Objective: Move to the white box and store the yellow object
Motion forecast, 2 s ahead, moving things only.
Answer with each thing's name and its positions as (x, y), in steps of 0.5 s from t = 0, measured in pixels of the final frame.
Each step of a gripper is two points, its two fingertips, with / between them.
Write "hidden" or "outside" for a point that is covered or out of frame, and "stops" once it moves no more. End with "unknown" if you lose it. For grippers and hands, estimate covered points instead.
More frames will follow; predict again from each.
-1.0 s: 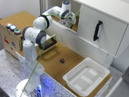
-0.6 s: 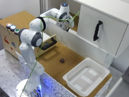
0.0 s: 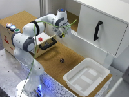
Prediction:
small yellow object: (63, 35) (66, 43) (73, 53) (81, 64) (86, 71)
gripper: (66, 33)/(64, 32) (68, 41)/(67, 40) (75, 52)/(74, 50) (83, 64)/(82, 61) (89, 71)/(89, 69)

